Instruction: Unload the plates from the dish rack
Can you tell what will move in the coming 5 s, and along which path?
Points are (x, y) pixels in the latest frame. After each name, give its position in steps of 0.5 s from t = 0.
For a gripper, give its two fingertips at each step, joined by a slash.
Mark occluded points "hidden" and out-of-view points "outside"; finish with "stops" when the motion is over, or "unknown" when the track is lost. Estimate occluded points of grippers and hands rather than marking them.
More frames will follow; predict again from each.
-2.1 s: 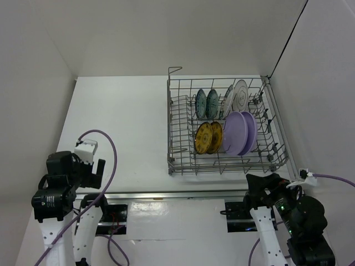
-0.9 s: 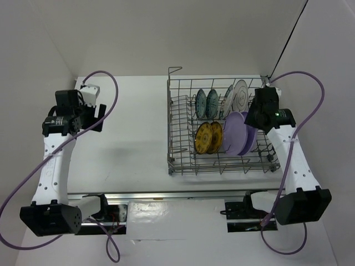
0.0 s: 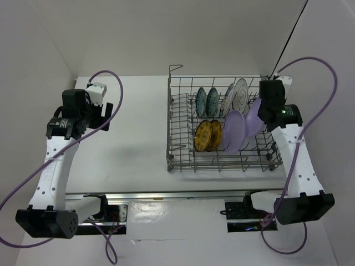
purple plate: (255, 117) (230, 88) (155, 100) (138, 103) (126, 99) (125, 105) (133, 118) (135, 121) stops
purple plate: (234, 132) (234, 132) (234, 132) (234, 132) (234, 132) (234, 132) (234, 132) (234, 132) (237, 123) (249, 92) (190, 89)
robot's left gripper: (90, 116)/(109, 121) (104, 109)/(122, 114) (119, 108)/(133, 111) (123, 111)/(125, 111) (113, 106)/(114, 106) (111, 117)/(112, 117) (120, 127)/(121, 126) (118, 131)/(124, 129) (110, 129)/(118, 127) (105, 117)/(114, 116) (116, 102)/(128, 104)
robot's right gripper: (270, 113)/(273, 114) (249, 79)/(252, 80) (165, 98)/(166, 98) (149, 97)/(151, 97) (136, 92)/(145, 89) (188, 71)/(204, 72) (225, 104)/(242, 107) (232, 121)/(249, 125) (241, 133)/(244, 134) (260, 97)/(263, 98) (185, 79)/(188, 79)

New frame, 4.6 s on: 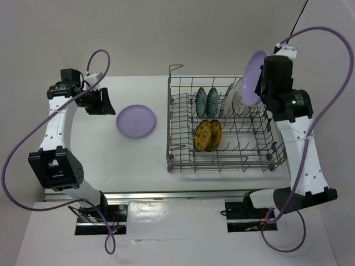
purple plate: (256, 78) (173, 92) (136, 99) (129, 97) (127, 102) (130, 111) (136, 119) stops
robot's left gripper: (107, 113)/(116, 113) (118, 100)/(129, 103) (111, 101)/(124, 102) (115, 103)/(116, 103) (112, 106)/(113, 105) (118, 115)/(120, 115) (117, 121)/(126, 121) (114, 120)/(126, 122) (112, 114)/(125, 116) (111, 105)/(124, 107) (109, 110)/(122, 112)
robot's right gripper: (263, 85)/(267, 86) (168, 87)/(171, 87) (143, 102)/(145, 101) (140, 101)/(150, 98) (163, 84)/(181, 81) (172, 90)/(190, 86) (172, 91)/(190, 87) (175, 94)/(193, 89) (218, 88)/(237, 90) (248, 95)/(257, 98) (248, 101)/(248, 101)

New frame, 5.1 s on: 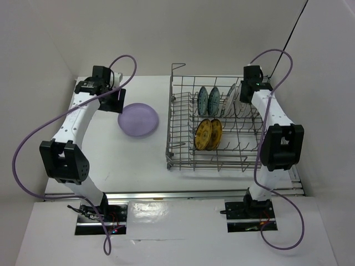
white plate with thin dark lines: (242, 98) (213, 72) (160, 91) (137, 107) (137, 105) (135, 105) (119, 104) (96, 109) (97, 121) stops
robot's left gripper: (108, 110)/(121, 112) (112, 108)/(126, 110) (124, 103)/(135, 106) (120, 106)/(129, 108) (109, 103)/(123, 105) (123, 109)/(123, 109) (108, 104)/(108, 104) (80, 117)/(80, 117) (88, 128)/(88, 128) (86, 134)/(90, 128) (77, 139)/(84, 132)
robot's right gripper: (247, 101)/(248, 101) (249, 63)/(250, 63) (159, 95)/(160, 95) (145, 106)/(146, 106) (146, 105)/(146, 105) (148, 108)/(148, 108) (140, 96)/(150, 92) (173, 78)/(187, 78) (199, 84)/(214, 85) (217, 95)/(235, 98) (228, 94)/(242, 96)

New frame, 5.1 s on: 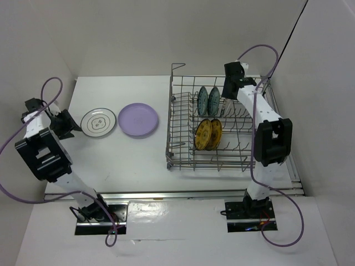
white plate with green lettered rim: (229, 100) (228, 95) (206, 75) (146, 110) (141, 112) (127, 106) (102, 107) (94, 115) (97, 120) (102, 120) (103, 120)
robot's left gripper: (74, 136)/(82, 130) (67, 124)/(81, 119) (90, 102)/(104, 103) (121, 100)/(131, 105) (129, 108)/(131, 108) (119, 106)/(119, 106) (88, 109)/(88, 108) (86, 121)/(86, 121) (86, 125)/(89, 122) (87, 131)/(95, 127) (85, 130)/(94, 127)
robot's right gripper: (229, 96)/(238, 98) (234, 93)/(235, 93) (219, 71)/(220, 71) (149, 104)/(150, 104) (145, 106)/(146, 106) (136, 101)/(145, 98) (151, 82)/(167, 79) (183, 64)/(199, 64) (179, 70)/(194, 70) (178, 71)/(192, 70) (189, 71)/(205, 73)

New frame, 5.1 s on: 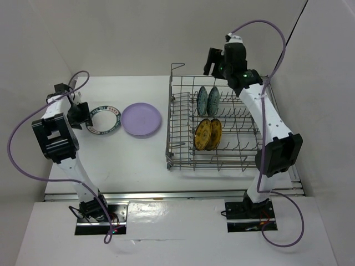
teal patterned plate: (214, 101) (214, 101) (214, 101) hidden (132, 102) (124, 116) (122, 120) (117, 143) (124, 158) (127, 158) (127, 158)
robot's left gripper: (82, 128)/(93, 125) (79, 120)/(91, 116) (78, 115)/(91, 112) (87, 106)/(101, 105) (97, 111)/(109, 111) (105, 117)/(113, 118) (111, 120)/(111, 120) (105, 145)/(105, 145) (114, 155)/(114, 155) (111, 149)/(117, 151) (113, 119)/(120, 120)
robot's right gripper: (205, 68)/(221, 71) (216, 97)/(224, 98) (219, 97)/(221, 97) (203, 64)/(205, 64) (137, 106)/(138, 105) (129, 112)/(130, 112) (127, 116)/(129, 115) (136, 104)/(148, 100) (163, 86)/(179, 84) (180, 84)/(196, 83) (188, 81)/(205, 81)

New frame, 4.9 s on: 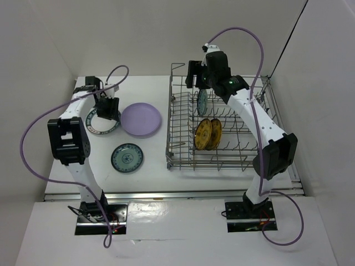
teal patterned plate: (202, 101) (202, 101) (202, 101) (202, 96) (188, 74) (149, 89) (137, 110) (138, 111) (131, 119) (121, 150) (125, 153)
robot's left gripper: (112, 119)/(119, 120) (119, 120)/(126, 121) (121, 118)/(128, 120) (119, 119)/(128, 121) (117, 101)/(129, 103) (109, 88)/(123, 93) (118, 106)/(128, 108) (126, 110)/(127, 110) (116, 117)/(116, 117) (111, 148)/(111, 148) (114, 149)/(117, 150)
robot's right gripper: (187, 81)/(203, 81) (199, 91)/(213, 91) (200, 98)/(211, 98) (206, 94)/(207, 94) (204, 69)/(206, 69) (146, 93)/(147, 93) (137, 106)/(138, 105) (137, 108)/(138, 107) (129, 116)/(137, 111) (145, 99)/(158, 94) (150, 100)/(163, 94)

